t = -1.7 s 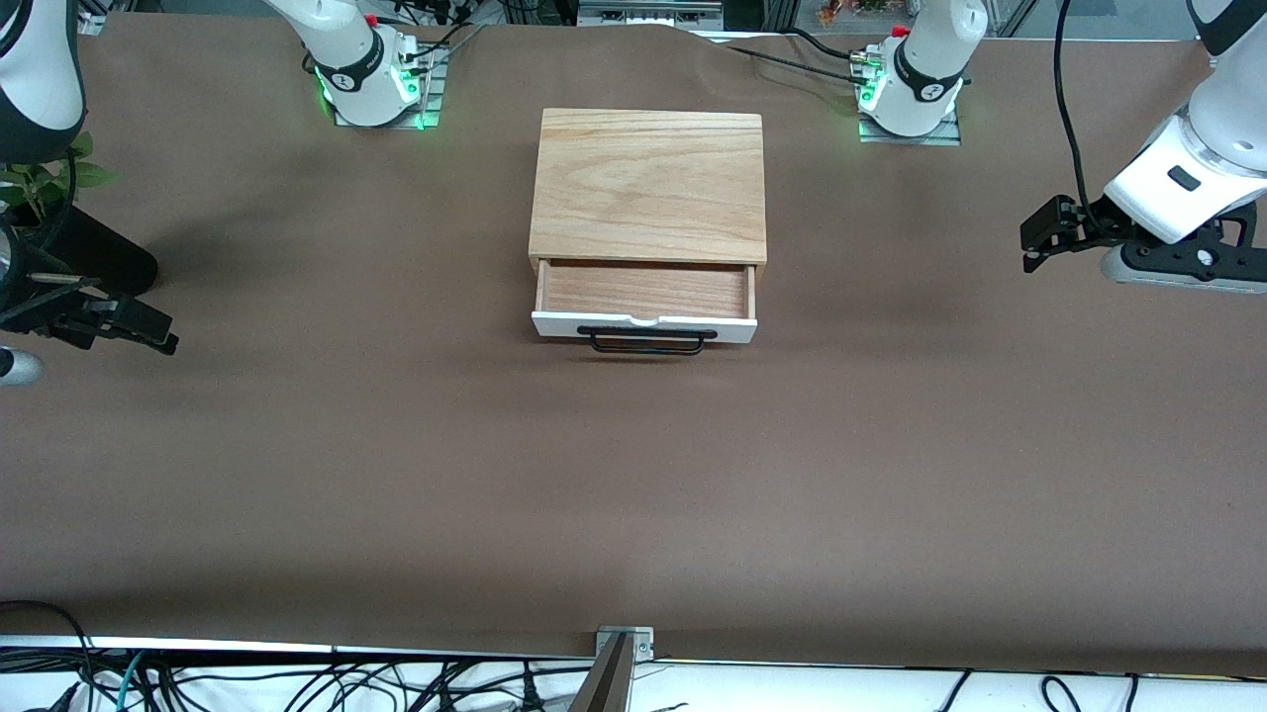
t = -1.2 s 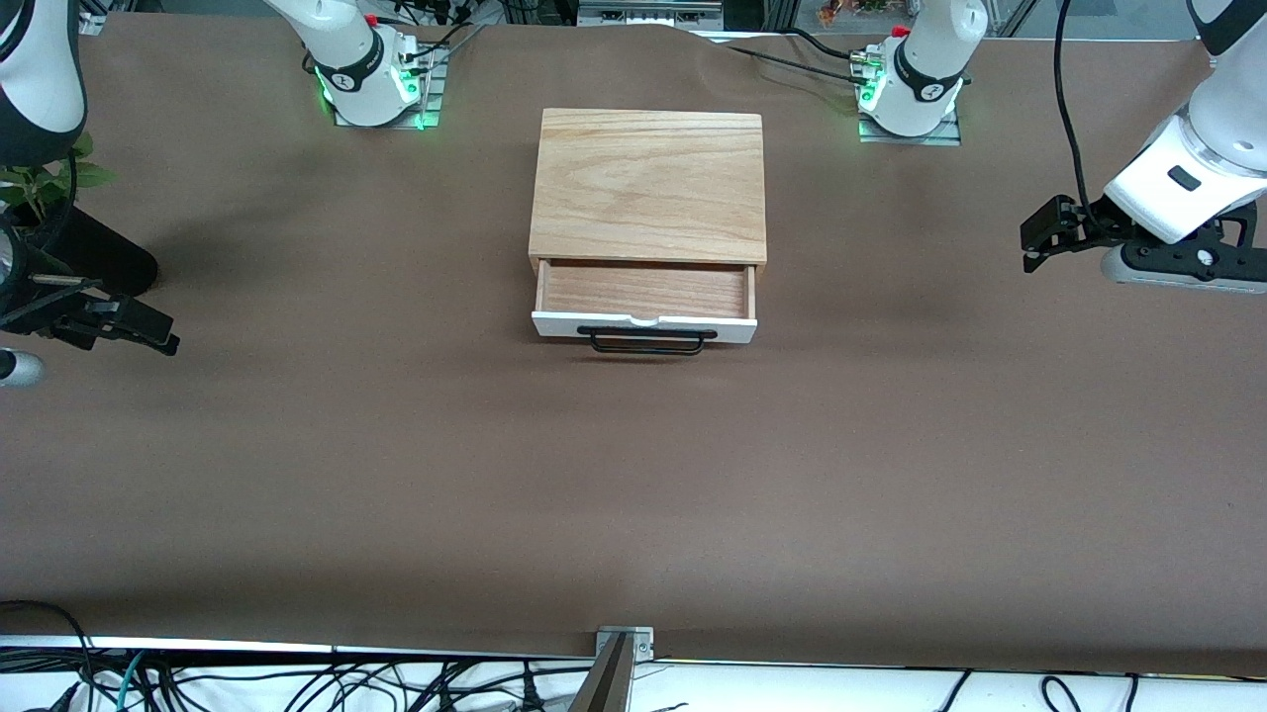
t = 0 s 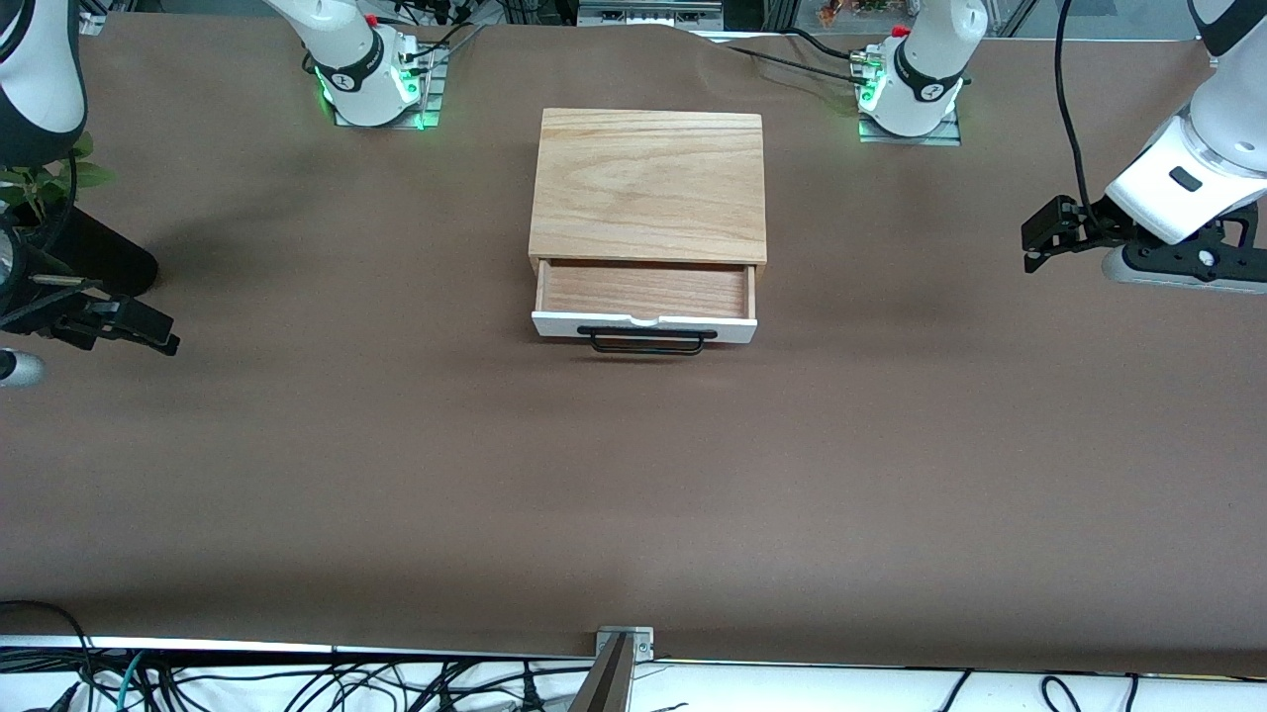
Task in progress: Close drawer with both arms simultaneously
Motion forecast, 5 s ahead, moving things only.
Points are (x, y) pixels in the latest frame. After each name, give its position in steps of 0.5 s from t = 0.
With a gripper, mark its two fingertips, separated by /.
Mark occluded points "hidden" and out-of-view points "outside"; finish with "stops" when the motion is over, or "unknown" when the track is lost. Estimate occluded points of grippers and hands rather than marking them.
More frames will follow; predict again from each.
robot's left gripper: (1028, 266)/(1112, 274) (1027, 265)/(1112, 274) (1026, 265)/(1110, 274) (1026, 265)/(1110, 274) (1025, 265)/(1109, 274) (1001, 266)/(1079, 277) (905, 284)/(969, 300) (780, 315)/(835, 336) (719, 341)/(769, 359) (694, 350)/(743, 365) (680, 343)/(728, 356)
robot's right gripper: (97, 344)/(172, 349) (97, 344)/(172, 349) (97, 344)/(172, 349) (97, 344)/(173, 349) (133, 355)/(208, 356) (234, 371)/(302, 364) (373, 408)/(430, 397) (452, 412)/(506, 400) (510, 402)/(561, 388) (543, 387)/(590, 374) (553, 367)/(600, 353)

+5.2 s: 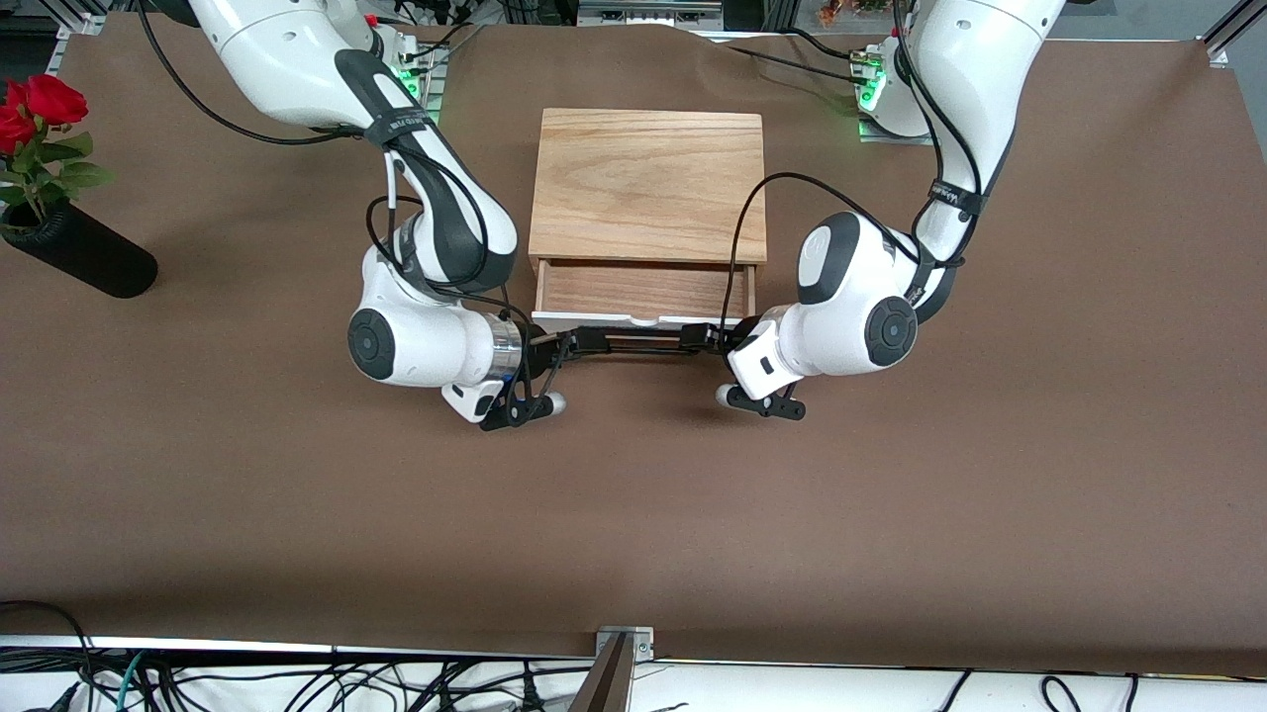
white-fronted wooden drawer: (645, 259) (645, 254) (645, 243) (645, 230) (647, 217) stops
robot's left gripper: (680, 341)/(728, 354) (679, 336)/(727, 349) (679, 323)/(726, 336) (679, 310)/(726, 324) (681, 295)/(728, 309) (685, 282)/(731, 296) (687, 279)/(733, 293) (707, 286)/(755, 300) (805, 298)/(859, 317) (915, 298)/(988, 315) (1021, 285)/(1108, 295)
robot's right gripper: (561, 361)/(607, 347) (564, 346)/(610, 332) (560, 330)/(605, 316) (561, 314)/(606, 299) (567, 300)/(612, 283) (568, 287)/(612, 270) (569, 286)/(613, 269) (571, 292)/(613, 273) (566, 345)/(611, 324) (455, 406)/(506, 389) (329, 440)/(383, 421)

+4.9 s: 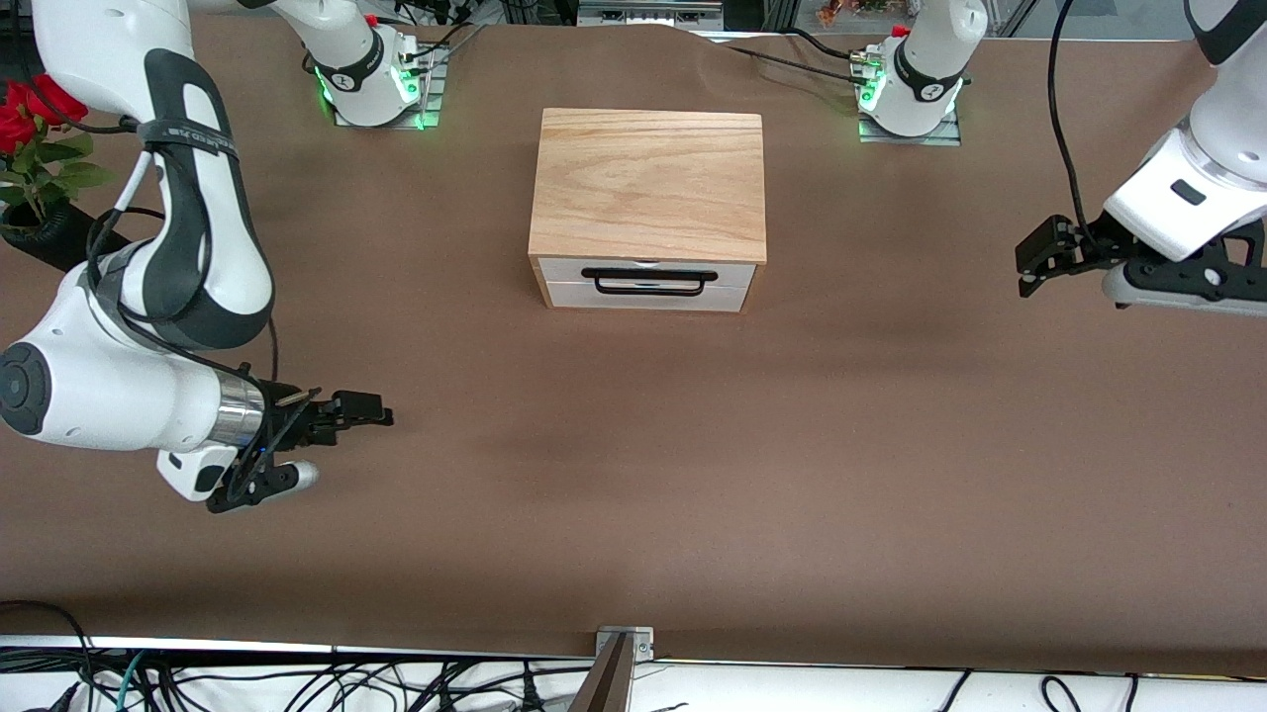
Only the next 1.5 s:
robot's left gripper: (1021, 290)/(1108, 300) (1003, 257)/(1086, 267) stops
robot's right gripper: (338, 437)/(390, 419) (210, 445)/(280, 428) (81, 370)/(171, 356) (105, 334)/(188, 325)

